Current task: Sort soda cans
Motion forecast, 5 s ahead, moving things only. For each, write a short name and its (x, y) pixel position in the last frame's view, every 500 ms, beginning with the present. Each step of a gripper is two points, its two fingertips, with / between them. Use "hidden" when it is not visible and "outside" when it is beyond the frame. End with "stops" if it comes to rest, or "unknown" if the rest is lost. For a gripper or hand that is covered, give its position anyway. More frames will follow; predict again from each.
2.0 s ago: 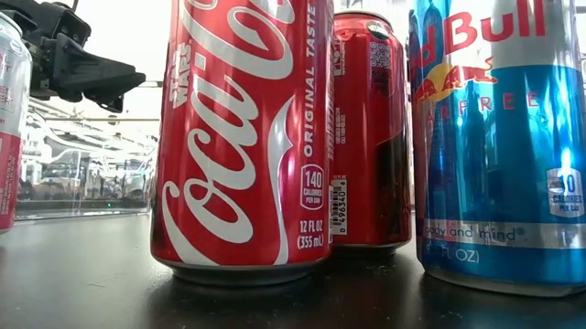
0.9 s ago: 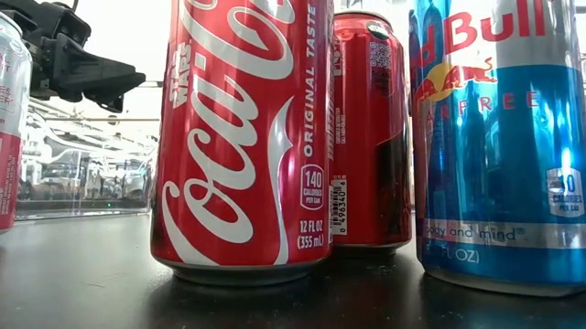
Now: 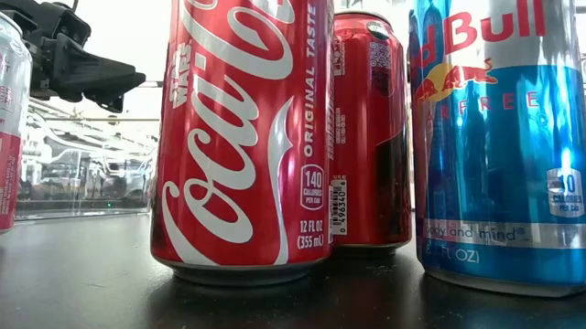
left gripper: (146, 78)/(136, 69) (146, 78)/(136, 69) (146, 78)/(136, 69) (146, 78)/(136, 69) (146, 78)/(136, 69) (146, 78)/(136, 69) (146, 81)/(138, 68) (146, 83)/(140, 65) (137, 95)/(136, 81) (130, 99)/(136, 92) (87, 113)/(93, 111)

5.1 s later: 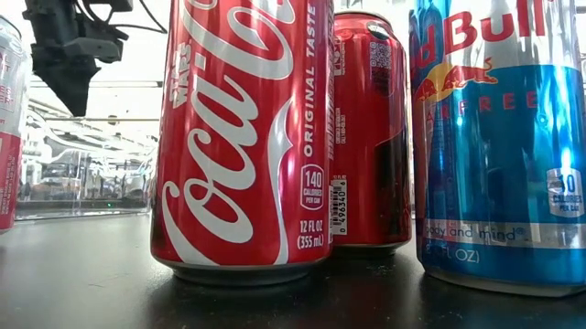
clear plastic bin: (99, 168) (99, 168) (99, 168) (99, 168) (99, 168) (99, 168) (99, 168) (98, 168) (96, 169) (103, 170) (122, 171)
left gripper: (76, 116)/(82, 115) (67, 124)/(74, 122) (58, 132)/(67, 129) (49, 140)/(59, 136) (53, 154)/(62, 143) (54, 162)/(58, 162) (46, 162)/(50, 162) (38, 166)/(42, 166) (38, 166)/(42, 167) (71, 165)/(76, 166) (110, 167)/(114, 167)

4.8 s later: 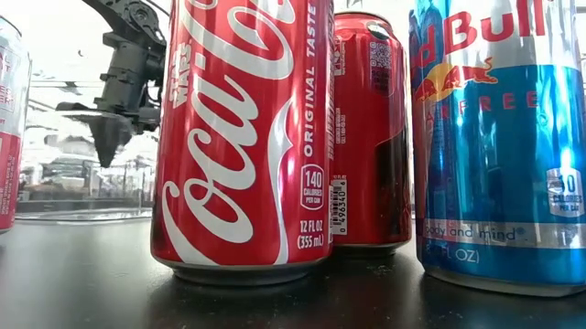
clear plastic bin: (110, 170) (139, 172) (166, 174) (179, 172) (176, 173) (173, 174) (172, 175) (175, 175) stops
left gripper: (103, 166)/(107, 166) (119, 168)/(123, 168) (132, 171)/(136, 171) (151, 167)/(156, 167) (148, 169)/(152, 169) (144, 171)/(149, 171) (144, 171)/(148, 171) (142, 165)/(156, 166) (129, 128)/(142, 125) (113, 83)/(122, 75) (135, 47)/(136, 34)

